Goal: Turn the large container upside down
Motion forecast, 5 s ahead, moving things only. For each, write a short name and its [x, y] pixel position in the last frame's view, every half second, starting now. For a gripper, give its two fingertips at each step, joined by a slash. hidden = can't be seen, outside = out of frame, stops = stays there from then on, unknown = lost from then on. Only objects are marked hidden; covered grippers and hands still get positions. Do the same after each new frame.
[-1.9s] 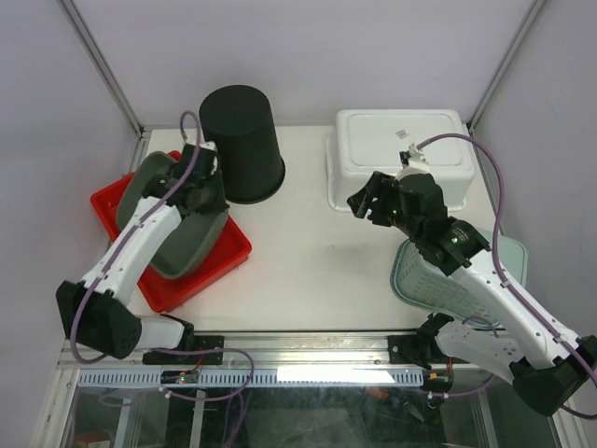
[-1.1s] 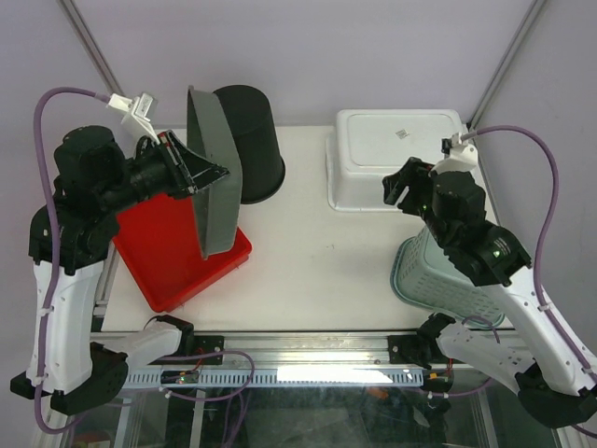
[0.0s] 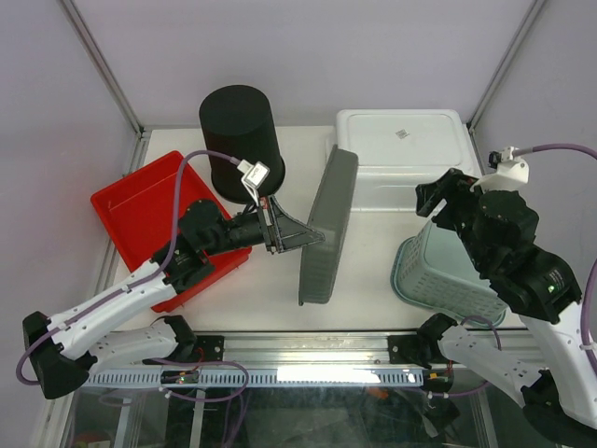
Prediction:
dark grey tub: [328, 225] [334, 231] [334, 238] [340, 235] [343, 247] [341, 256] [338, 259] [338, 259] [352, 260] [370, 261] [370, 261]
pale green perforated basket: [459, 273] [459, 273] [459, 273] [459, 273] [459, 273] [459, 273] [459, 273] [459, 273] [472, 273] [491, 273] [491, 273]
robot's left gripper: [324, 233]/[324, 234] [326, 236]/[325, 236] [310, 244]/[310, 244] [313, 252]/[313, 251] [303, 281]/[315, 273] [287, 290]/[311, 283] [276, 291]/[301, 286] [286, 265]/[314, 260] [316, 266]/[341, 263] [314, 258]/[342, 256] [236, 223]/[266, 210]
robot's right gripper: [419, 185]/[446, 192] [417, 191]/[444, 198] [410, 197]/[436, 204] [406, 202]/[433, 208] [401, 205]/[427, 211] [394, 208]/[421, 214] [393, 211]/[419, 216] [391, 214]/[418, 218] [394, 218]/[422, 223] [397, 220]/[425, 224] [384, 214]/[412, 218]

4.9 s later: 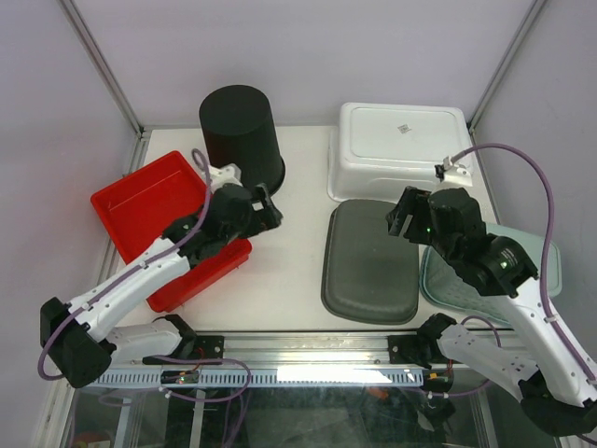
black bucket: [242, 144] [242, 143] [242, 141] [254, 125] [256, 122] [256, 122] [256, 122] [273, 117] stops
robot's left gripper: [249, 226]/[280, 215] [203, 195]/[229, 175] [227, 168]/[252, 155] [251, 151]/[275, 142] [242, 151]/[269, 143] [201, 150]/[217, 129] [213, 144]/[220, 120] [236, 144]/[245, 122] [216, 156]/[237, 138] [201, 215]/[227, 198] [218, 215]/[223, 212]
robot's right gripper: [388, 215]/[415, 219] [382, 212]/[409, 216] [384, 213]/[411, 217] [389, 215]/[417, 219] [388, 215]/[416, 219] [388, 215]/[416, 219] [395, 217]/[423, 221] [396, 217]/[424, 222] [392, 219]/[420, 223] [376, 218]/[403, 221] [379, 217]/[406, 221]

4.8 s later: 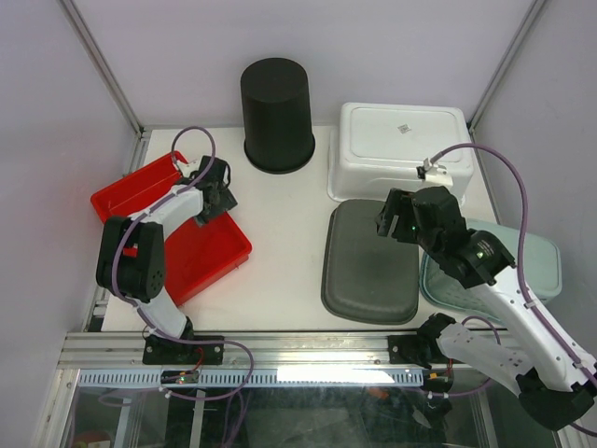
large red container: [171, 231] [189, 224] [209, 218] [247, 207] [264, 211] [270, 216] [271, 217] [271, 217] [270, 218] [268, 222] [260, 226]
robot's left gripper: [208, 221]/[227, 209] [224, 208]/[227, 207] [240, 195]/[243, 193] [261, 186]/[263, 184] [270, 193]/[270, 191] [275, 208]/[276, 206] [276, 208]/[276, 206] [275, 208]/[275, 206] [274, 208]/[274, 206] [271, 210]/[274, 204] [235, 194]/[255, 178]
robot's right gripper: [378, 217]/[405, 221] [379, 218]/[406, 222] [377, 218]/[404, 221] [360, 212]/[385, 214] [310, 222]/[322, 209] [286, 208]/[291, 193] [281, 208]/[286, 190] [285, 203]/[291, 185] [278, 197]/[282, 184] [279, 196]/[279, 196] [266, 184]/[266, 184]

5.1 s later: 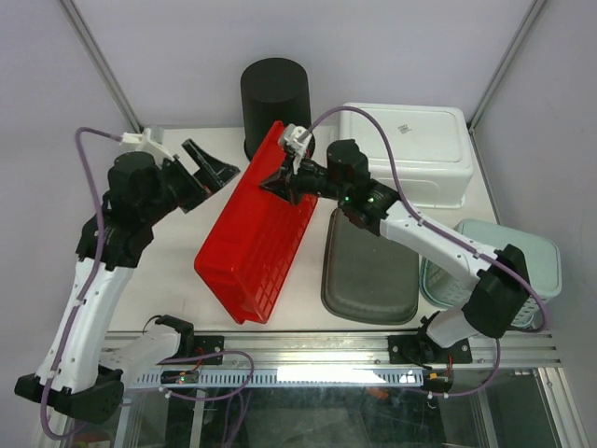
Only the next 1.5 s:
large red container: [257, 227] [231, 213] [225, 228] [218, 227]
robot's left gripper: [214, 187]/[237, 169] [136, 193]/[157, 165] [157, 191]/[185, 166] [186, 204]/[217, 186]
robot's right gripper: [259, 184]/[259, 184] [209, 167]/[212, 163] [242, 197]/[268, 180] [377, 206]/[414, 207]

